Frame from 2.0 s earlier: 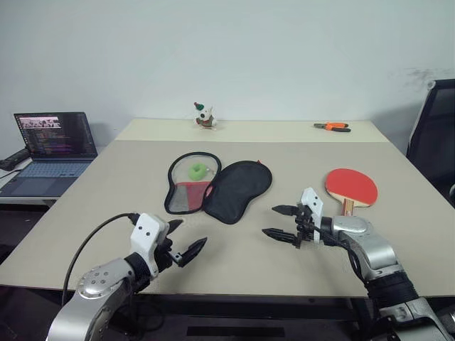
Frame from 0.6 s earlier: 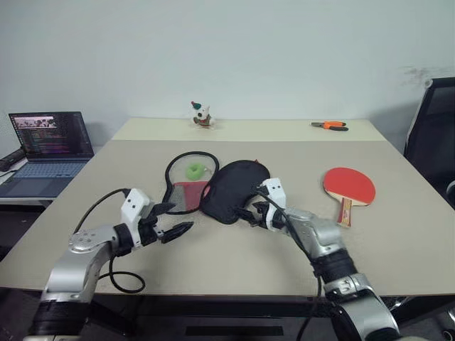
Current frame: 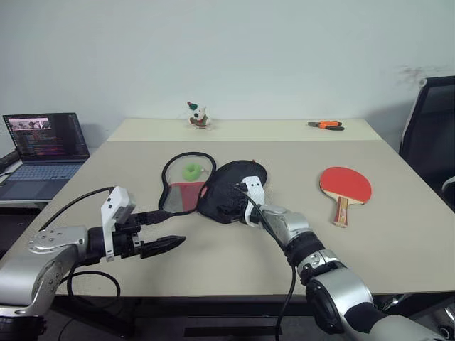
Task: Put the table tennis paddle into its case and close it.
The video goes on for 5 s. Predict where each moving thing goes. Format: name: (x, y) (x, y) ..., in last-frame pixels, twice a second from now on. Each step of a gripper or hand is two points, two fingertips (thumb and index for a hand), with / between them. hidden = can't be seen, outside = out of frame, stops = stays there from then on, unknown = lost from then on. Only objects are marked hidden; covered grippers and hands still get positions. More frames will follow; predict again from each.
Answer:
red table tennis paddle: (348, 190) (348, 190) (348, 190) (348, 190) (348, 190) (348, 190) (348, 190) (348, 190) (335, 187) (328, 144) (302, 173)
red and black paddle case: (213, 187) (213, 187) (239, 195) (249, 200) (255, 203) (258, 205) (258, 205) (258, 205) (258, 205) (252, 205) (254, 205)
green ring zipper pull: (193, 171) (193, 171) (210, 174) (219, 177) (225, 179) (228, 180) (228, 180) (228, 180) (228, 180) (220, 181) (224, 181)
left gripper: (174, 214)/(186, 238) (180, 212)/(191, 239) (173, 205)/(185, 228) (175, 203)/(186, 226) (180, 201)/(191, 224) (187, 200)/(198, 223) (191, 196)/(202, 220) (195, 193)/(205, 217) (194, 195)/(205, 218) (188, 198)/(200, 221) (188, 197)/(199, 220)
right gripper: (232, 192)/(218, 207) (230, 205)/(229, 207) (271, 211)/(269, 214) (283, 215)/(282, 217) (289, 215)/(288, 217) (301, 210)/(298, 214) (323, 204)/(314, 210) (346, 199)/(331, 205) (343, 200)/(333, 202) (335, 165)/(326, 168) (310, 190)/(301, 193)

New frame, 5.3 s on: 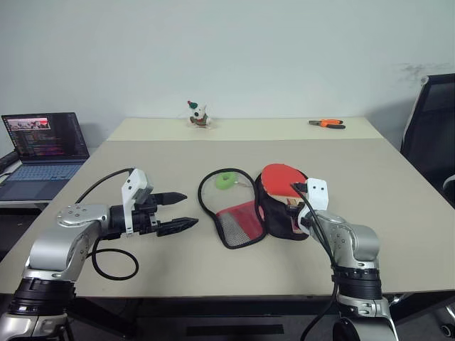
red table tennis paddle: (287, 190) (286, 193) (285, 195) (286, 195) (288, 195) (287, 195) (285, 195) (285, 195) (279, 194) (272, 194) (247, 209)
red and black paddle case: (256, 205) (256, 205) (256, 205) (261, 203) (266, 201) (274, 201) (283, 201) (284, 201) (279, 201) (272, 200) (247, 217)
green ring zipper pull: (226, 180) (226, 180) (226, 180) (227, 180) (229, 179) (230, 179) hidden (228, 180) (223, 180) (218, 182) (212, 183)
left gripper: (187, 196)/(198, 220) (183, 194)/(195, 218) (169, 195)/(185, 212) (196, 191)/(204, 203) (222, 186)/(224, 193) (247, 179)/(245, 183) (256, 172)/(254, 176) (219, 183)/(218, 185) (218, 178)/(218, 181) (209, 193)/(208, 195) (209, 229)/(209, 232)
right gripper: (295, 205)/(287, 207) (291, 200)/(278, 211) (286, 190)/(264, 203) (288, 191)/(270, 208) (291, 193)/(276, 214) (301, 191)/(287, 211) (319, 191)/(301, 201) (302, 207)/(297, 210) (291, 208)/(289, 211) (281, 209)/(279, 212) (257, 225)/(255, 228)

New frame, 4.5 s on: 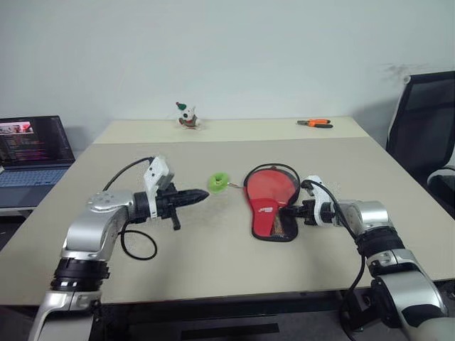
red table tennis paddle: (272, 194) (247, 209) (245, 225) (247, 229) stops
red and black paddle case: (272, 200) (247, 217) (246, 234) (247, 239) stops
green ring zipper pull: (218, 182) (212, 183) (212, 192) (212, 194) (212, 195) (213, 194) (215, 194) (215, 194) (216, 194) (215, 194) hidden
left gripper: (209, 193)/(208, 195) (209, 229)/(209, 232) (204, 239)/(204, 241) (203, 239)/(203, 242) (203, 236)/(203, 238) (195, 222)/(195, 224) (194, 196)/(203, 201) (202, 186)/(219, 194) (211, 194)/(221, 200) (217, 195)/(220, 197) (225, 186)/(228, 188)
right gripper: (281, 209)/(279, 212) (257, 225)/(255, 228) (256, 243)/(255, 246) (257, 249)/(256, 252) (271, 232)/(262, 243) (261, 215)/(245, 231) (241, 214)/(224, 231) (246, 218)/(228, 234) (248, 219)/(231, 236) (244, 227)/(227, 244) (247, 230)/(229, 250)

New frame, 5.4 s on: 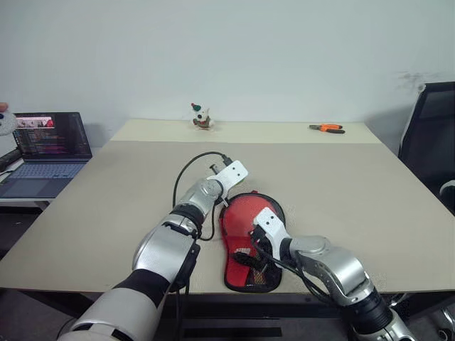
red table tennis paddle: (251, 230) (253, 232) (257, 235) (260, 237) (257, 238) (253, 236) (252, 235) (254, 234) stops
red and black paddle case: (252, 239) (254, 242) (257, 244) (259, 246) (256, 246) (253, 244) (251, 243) (253, 242) stops
green ring zipper pull: hidden hidden (282, 187) (301, 195) hidden hidden (278, 209) (277, 213) (281, 207) (284, 202) (287, 203)
small white gadget with black spots: (4, 122) (28, 123) (32, 138) (23, 153) hidden hidden hidden hidden hidden hidden hidden
left gripper: (232, 179)/(235, 181) (256, 179)/(258, 181) (281, 186)/(283, 189) (299, 194)/(301, 197) (299, 195)/(301, 197) (278, 192)/(283, 199) (264, 177)/(273, 194) (241, 169)/(250, 191) (222, 182)/(231, 203) (208, 190)/(220, 208) (206, 192)/(219, 210)
right gripper: (249, 233)/(231, 255) (250, 241)/(232, 263) (251, 242)/(233, 263) (250, 243)/(232, 264) (246, 242)/(228, 262) (242, 241)/(225, 261) (241, 240)/(224, 260) (247, 234)/(229, 253) (263, 221)/(245, 237) (285, 210)/(266, 221) (293, 215)/(278, 222)
human hand: (6, 107)/(7, 104) (33, 114)/(42, 115) (31, 136)/(51, 133) (12, 152)/(37, 151) (4, 154)/(14, 154) outside outside outside outside outside outside

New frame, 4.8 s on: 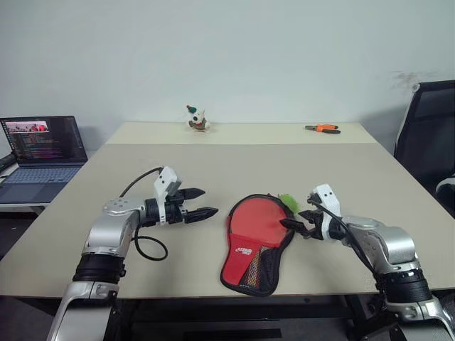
red table tennis paddle: (256, 232) (254, 232) (247, 232) (235, 234) (242, 234) (245, 234) (246, 234) (247, 234) (247, 235) (251, 235) (253, 236)
red and black paddle case: (256, 242) (254, 242) (248, 241) (237, 244) (244, 244) (247, 244) (247, 244) (248, 244) (249, 244) (252, 245) (255, 245)
green ring zipper pull: (288, 203) (285, 202) (279, 200) (266, 201) (273, 201) (275, 200) (275, 200) (276, 199) (281, 201) (297, 223) (309, 250)
left gripper: (205, 192)/(218, 210) (208, 192)/(220, 211) (205, 197)/(218, 216) (205, 197)/(218, 216) (208, 198)/(219, 218) (230, 206)/(237, 229) (239, 212)/(246, 236) (241, 212)/(248, 236) (242, 212)/(249, 236) (246, 213)/(252, 237) (249, 214)/(255, 238)
right gripper: (298, 213)/(280, 221) (287, 219)/(276, 222) (277, 213)/(273, 215) (261, 212)/(257, 215) (277, 220)/(264, 229) (289, 217)/(277, 230) (284, 194)/(269, 207) (273, 192)/(261, 203) (275, 201)/(276, 206) (292, 223)/(292, 228) (304, 251)/(303, 255)

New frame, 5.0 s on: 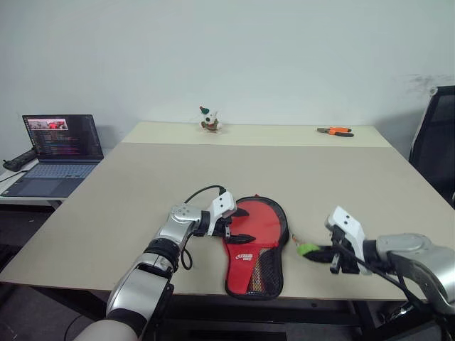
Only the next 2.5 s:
green ring zipper pull: (309, 250) (306, 294) (299, 334) (284, 320) (274, 318) (266, 315)
left gripper: (249, 214)/(255, 238) (252, 215)/(259, 239) (263, 215)/(270, 239) (266, 215)/(274, 239) (230, 208)/(240, 231) (207, 201)/(220, 223)
right gripper: (304, 251)/(303, 255) (301, 298)/(299, 302) (301, 336)/(299, 340) (279, 303)/(277, 324) (287, 237)/(282, 251) (296, 196)/(289, 206)

